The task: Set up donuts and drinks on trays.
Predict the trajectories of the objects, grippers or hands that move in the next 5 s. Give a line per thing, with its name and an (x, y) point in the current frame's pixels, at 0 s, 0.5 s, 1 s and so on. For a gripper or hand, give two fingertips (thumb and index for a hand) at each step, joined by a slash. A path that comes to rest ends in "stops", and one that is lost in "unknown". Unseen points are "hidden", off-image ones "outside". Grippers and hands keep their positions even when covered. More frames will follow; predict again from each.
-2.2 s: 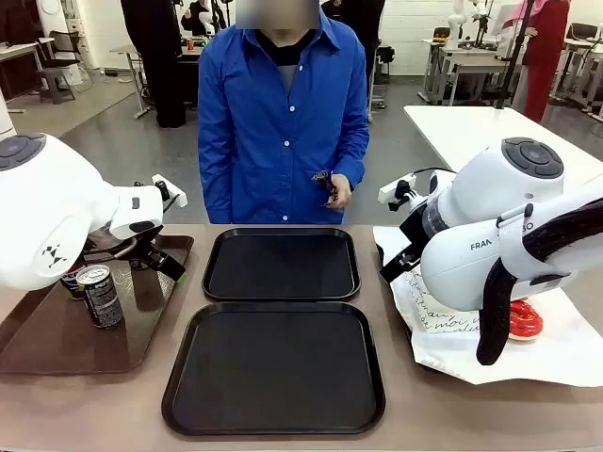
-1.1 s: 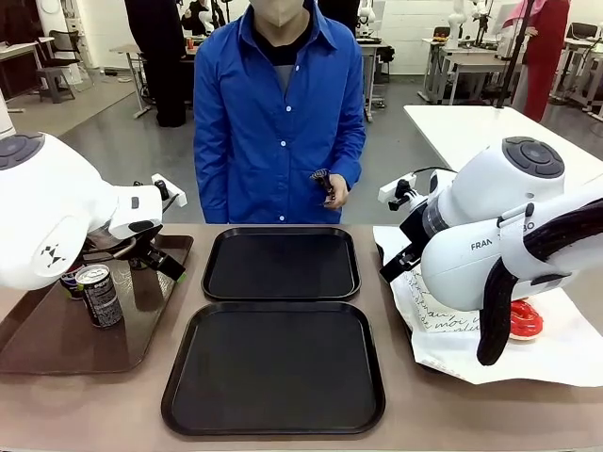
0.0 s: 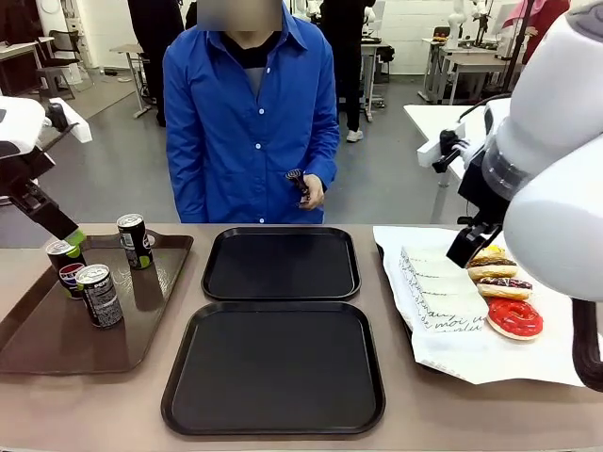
yellow iced donut: (482, 257) (482, 257) (482, 257) (482, 257) (482, 257) (482, 257) (482, 257) (482, 255) (481, 244) (480, 202) (461, 169)
metal tongs: (300, 186) (308, 186) (317, 185) (324, 184) (329, 185) (386, 188) (471, 195) (521, 202) (518, 203) (486, 194) (447, 185)
hand on the left: outside outside outside outside outside outside outside outside (252, 218)/(247, 226) (314, 200)/(315, 209) (399, 237)/(404, 243)
hand on the right: (306, 189)/(301, 204) (315, 187)/(310, 204) (324, 184)/(320, 204) (331, 183)/(327, 203) (335, 184)/(331, 204) (391, 180)/(397, 198) (472, 186)/(485, 202) (518, 197)/(531, 211) (514, 196)/(526, 210) (481, 186)/(493, 196) (437, 185)/(441, 193)
robot's left gripper: (78, 241)/(48, 212) (84, 224)/(54, 213) outside outside outside outside outside outside outside outside (35, 212)/outside
robot's right gripper: (498, 225)/(459, 261) (489, 229)/(451, 249) (569, 246)/(567, 224) outside outside outside stops

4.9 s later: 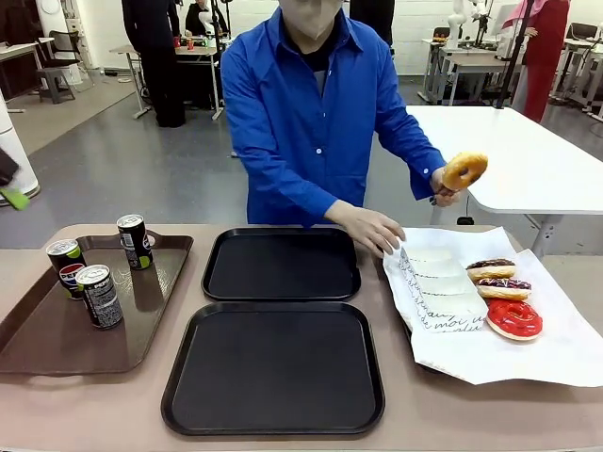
yellow iced donut: (464, 171) (448, 158) (388, 171) (329, 183) (281, 200) (288, 251) (334, 374) (331, 379) stops
white paper box with script: (427, 259) (423, 252) (372, 237) (321, 221) (280, 217) (288, 272) (334, 388) stops
metal tongs: (449, 187) (437, 176) (401, 175) (365, 173) (343, 169) (373, 159) (389, 167) (386, 165) (371, 166) (363, 163) (357, 160)
hand on the left: (399, 235)/(404, 239) (399, 242)/(401, 257) (350, 223)/(351, 238) (301, 204)/(301, 219) (260, 196)/(260, 212) (266, 246)/(264, 266) (311, 354)/(309, 383) (307, 347)/(292, 379) (262, 221)/(257, 236) (236, 206)/(233, 216) (216, 218)/(212, 227)
hand on the right: (439, 186)/(443, 194) (429, 181)/(432, 190) (399, 175)/(402, 186) (369, 169)/(371, 181) (351, 166)/(349, 177) (379, 172)/(363, 179) (389, 169)/(380, 182) (386, 168)/(376, 181) (369, 171)/(359, 182) (361, 169)/(351, 180) (356, 165)/(345, 177)
robot's left gripper: (14, 203)/outside (102, 248)/(50, 245) (115, 257)/(64, 253) (116, 255)/(64, 251) (114, 261)/(63, 258) (117, 268)/(69, 265) (117, 277)/(69, 275) (118, 282)/(71, 280) (119, 289)/(73, 287) (113, 293)/(85, 292) (101, 295)/(96, 295)

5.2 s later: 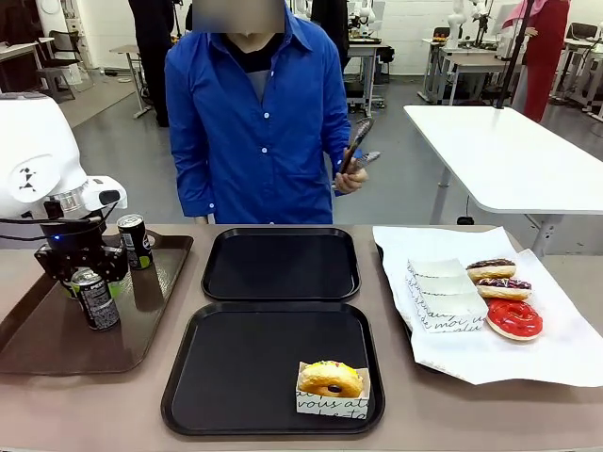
chocolate iced donut: (492, 270) (492, 270) (492, 270) (491, 269) (487, 245) (450, 193) (445, 164) (394, 175) (343, 187) (311, 196) (304, 202)
white paper box with script: (436, 276) (436, 276) (436, 276) (436, 276) (436, 276) (436, 276) (436, 274) (389, 253) (342, 231) (313, 217) (305, 218)
black Pepsi can: (96, 299) (59, 275) (33, 268) (29, 267) (104, 289) (211, 331) (213, 336) (223, 330) (233, 323) (242, 319) (247, 319)
metal tongs: (354, 158) (436, 191) (506, 212) (531, 223) (514, 213) (462, 186) (453, 163) (417, 167) (381, 170) (358, 173) (359, 170)
hand on the left: (208, 223)/(204, 232) (220, 224)/(215, 233) (224, 223)/(218, 232) (227, 216)/(223, 224) (255, 215)/(253, 227) (355, 254)/(358, 267) (415, 263)/(414, 278) (367, 238)/(369, 252) (320, 213)/(324, 226) (289, 198)/(295, 210) (282, 199)/(285, 211)
hand on the right: (354, 164)/(343, 176) (433, 184)/(453, 199) (503, 204)/(521, 223) (529, 214)/(546, 232) (513, 203)/(530, 215) (459, 179)/(474, 192) (456, 161)/(460, 177) (423, 161)/(425, 176) (389, 161)/(390, 174) (367, 162)/(367, 175) (367, 167)/(366, 183)
robot's left gripper: (111, 295)/(82, 294) (80, 272)/(47, 269) (36, 253)/outside (46, 261)/(8, 257) (128, 281)/(97, 271) (225, 334)/(202, 317) (228, 340)/(208, 325) (230, 343)/(210, 327) (241, 330)/(221, 315) (258, 322)/(239, 309) (261, 321)/(242, 308)

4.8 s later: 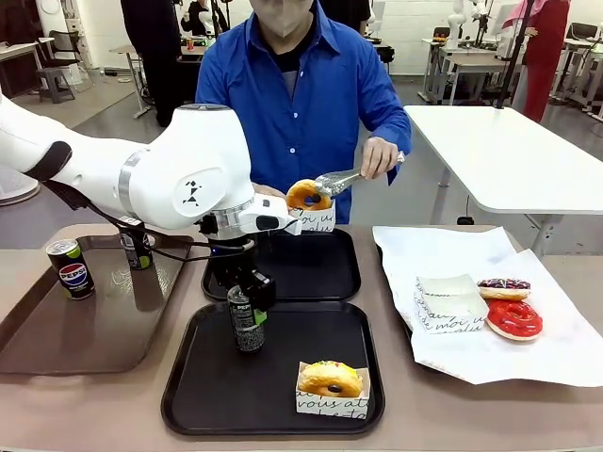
chocolate iced donut: (308, 199) (303, 212) (318, 258) (339, 312) (336, 317) stops
white paper box with script: (311, 216) (301, 228) (318, 274) (337, 323) (334, 327) stops
metal tongs: (356, 175) (363, 169) (366, 181) (376, 180) (369, 178) (344, 170) (333, 168) (337, 170) (392, 172) (464, 203) (533, 224)
hand on the left: (286, 198)/(291, 209) (280, 209)/(282, 224) (298, 256)/(296, 278) (309, 288)/(312, 308) (286, 214)/(283, 229) (213, 222)/(206, 230) outside outside outside outside outside
hand on the right: (365, 164)/(365, 177) (367, 171)/(364, 189) (363, 175)/(351, 188) (373, 174)/(362, 187) (367, 172)/(356, 186) (342, 173)/(332, 186) (331, 172)/(320, 184) (337, 173)/(327, 186) (397, 169)/(388, 186) (463, 194)/(480, 208) (527, 213)/(548, 231)
robot's left gripper: (260, 321)/(241, 308) (262, 325)/(241, 308) (211, 336)/(187, 306) (138, 319)/(110, 290) (139, 320)/(112, 291) (139, 320)/(112, 290) (139, 320)/(112, 290) (120, 246)/(86, 235) (64, 207)/(23, 207) (52, 214)/(9, 215) (53, 213)/(11, 214)

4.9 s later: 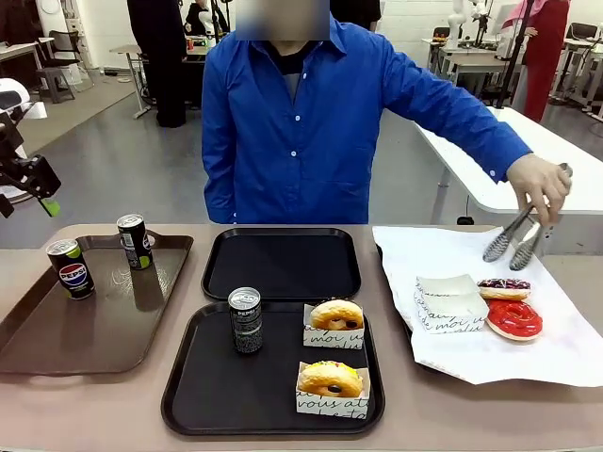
purple sprinkled donut: (504, 289) (504, 289) (497, 279) (483, 254) (467, 213) (436, 201) (435, 193) (439, 190) (444, 187) (445, 184) (439, 180)
white paper box with script: (447, 294) (447, 294) (444, 294) (439, 294) (438, 294) (438, 294) (438, 294) (438, 292) (438, 288) (438, 285) (427, 275)
black Pepsi can: (71, 269) (71, 269) (71, 269) (71, 269) (71, 269) (71, 269) (71, 269) (70, 270) (68, 272) (63, 273) (56, 268)
metal tongs: (528, 219) (555, 241) (540, 246) (516, 229) (461, 207) (412, 205) (407, 200) (411, 198) (415, 196) (415, 195) (412, 192)
hand on the left: outside (240, 224)/(236, 233) (244, 224)/(239, 232) outside outside (233, 211)/(229, 221) (284, 209)/(285, 219) (346, 246)/(349, 259) (397, 260)/(398, 279) (417, 269)/(420, 286) (408, 263)/(412, 276)
hand on the right: (523, 207)/(545, 224) (546, 236)/(563, 258) (534, 236)/(553, 257) (516, 211)/(537, 227) (454, 201)/(469, 203) (402, 199)/(413, 204) (399, 195)/(405, 204) (403, 193)/(408, 203) (406, 192)/(411, 201) (406, 190)/(411, 199) (403, 187)/(408, 196)
robot's left gripper: (53, 213)/(11, 214) (61, 218)/(20, 219) (73, 232)/(34, 229) (78, 240)/(36, 238) (82, 249)/(41, 247) (83, 256)/(41, 254) (71, 260)/(60, 259) (72, 258)/(70, 258) (77, 258)/(61, 258) (77, 261)/(52, 259) (68, 258)/(44, 255)

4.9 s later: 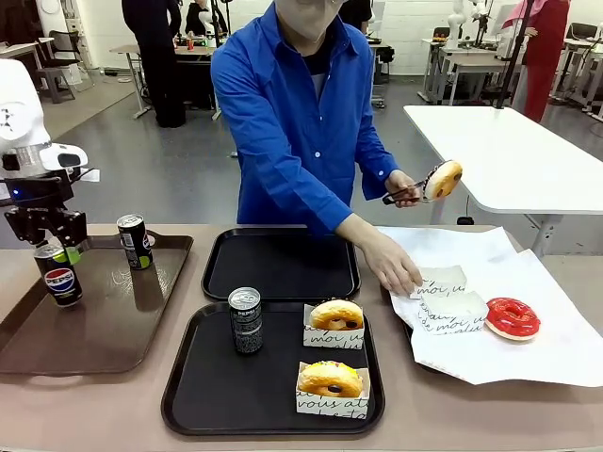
purple sprinkled donut: (442, 181) (428, 177) (388, 162) (317, 167) (293, 189) (306, 220) (318, 251) (323, 266) stops
white paper box with script: (437, 283) (387, 239) (283, 210) (273, 203) (288, 216) (304, 240) (320, 263) (325, 275) stops
black Pepsi can: (58, 275) (45, 242) (66, 227) (74, 224) (80, 221) (86, 217) (92, 212) (44, 227) (42, 227) (63, 222) (83, 217)
metal tongs: (414, 193) (404, 190) (378, 179) (343, 173) (342, 170) (364, 168) (385, 167) (386, 167) (374, 169) (363, 166) (351, 164)
hand on the left: (417, 273)/(421, 284) (368, 224)/(374, 241) (272, 193)/(266, 209) (261, 183)/(257, 199) (273, 196)/(272, 213) (286, 221)/(287, 238) (299, 245)/(301, 263) (301, 258)/(298, 278) (230, 221)/(222, 229) (219, 222)/(212, 230) (207, 223)/(203, 232)
hand on the right: (404, 187)/(410, 197) (399, 186)/(401, 195) (383, 182)/(374, 190) (351, 170)/(350, 180) (347, 164)/(347, 176) (362, 164)/(358, 176) (378, 163)/(369, 176) (379, 162)/(368, 176) (365, 165)/(356, 179) (354, 162)/(347, 178) (344, 160)/(337, 176)
robot's left gripper: (72, 261)/(48, 259) (64, 231)/(42, 222) (90, 214)/(67, 203) (90, 215)/(68, 204) (127, 209)/(107, 196) (185, 210)/(168, 198) (121, 204)/(104, 192) (61, 215)/(44, 204) (60, 215)/(42, 204) (60, 215)/(42, 204) (98, 208)/(82, 196)

